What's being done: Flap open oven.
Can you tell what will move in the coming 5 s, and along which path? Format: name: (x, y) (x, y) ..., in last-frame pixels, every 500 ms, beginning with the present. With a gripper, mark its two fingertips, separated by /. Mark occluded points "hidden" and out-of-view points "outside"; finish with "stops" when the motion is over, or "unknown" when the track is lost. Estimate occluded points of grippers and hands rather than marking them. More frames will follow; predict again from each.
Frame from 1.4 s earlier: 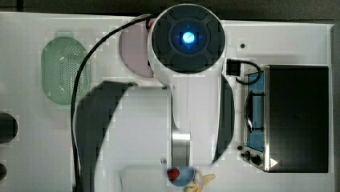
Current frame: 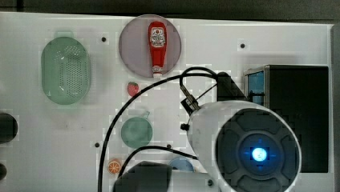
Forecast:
blue oven door with black handle: (256, 111) (256, 111) (256, 111) (256, 111) (256, 111) (256, 111) (254, 111) (242, 110) (231, 110) (226, 110) hidden
gripper: (204, 127)/(197, 117) (234, 124)/(225, 117) (271, 119)/(262, 117) (267, 121)/(258, 119) (265, 114)/(256, 113) (265, 114)/(256, 114) (253, 112)/(245, 112) (235, 109)/(227, 109) (214, 110)/(207, 110) (206, 112)/(200, 112) (196, 103)/(190, 100)

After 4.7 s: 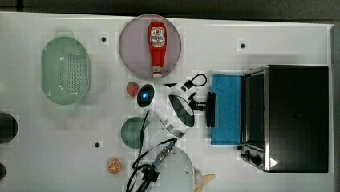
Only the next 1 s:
gripper: (204, 109)/(198, 108) (191, 96)/(183, 91) (189, 103)/(182, 95)

